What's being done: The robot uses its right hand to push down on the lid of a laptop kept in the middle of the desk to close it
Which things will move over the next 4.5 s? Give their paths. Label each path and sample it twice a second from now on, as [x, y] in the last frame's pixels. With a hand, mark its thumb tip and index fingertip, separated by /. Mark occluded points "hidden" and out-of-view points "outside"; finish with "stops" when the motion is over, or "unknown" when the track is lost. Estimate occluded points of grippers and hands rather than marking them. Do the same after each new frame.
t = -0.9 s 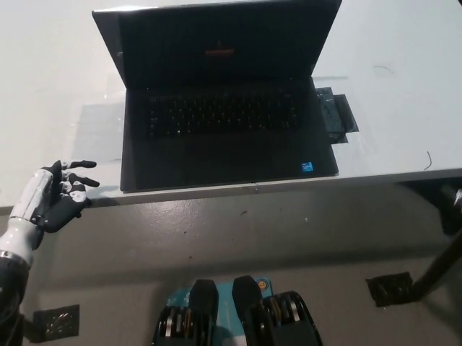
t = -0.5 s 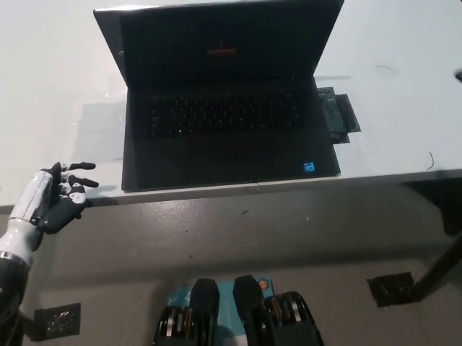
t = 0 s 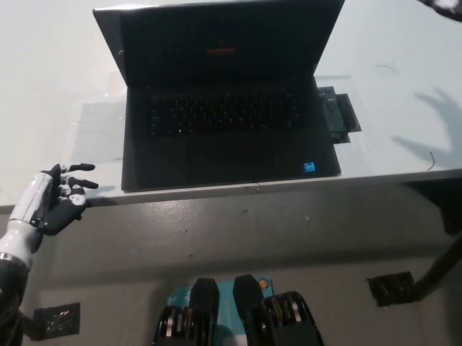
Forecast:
gray laptop lid: [218, 44] [218, 44] [218, 44] [218, 44] [222, 49] [224, 68] [224, 106] [224, 130] stops
left robot hand: [76, 186]/[98, 186] [77, 187]/[98, 188] [79, 187]/[101, 188] [82, 177]/[104, 178] [82, 174]/[103, 175] [78, 167]/[100, 167] [76, 160]/[99, 161] [74, 155]/[97, 157] [74, 157]/[97, 159] [74, 159]/[96, 161]
right robot hand: outside outside outside [233, 20]/[253, 0] [239, 41]/[258, 0] [241, 71]/[257, 12] [265, 136]/[290, 81] [285, 176]/[316, 126] [296, 173]/[329, 121] [320, 153]/[359, 88]

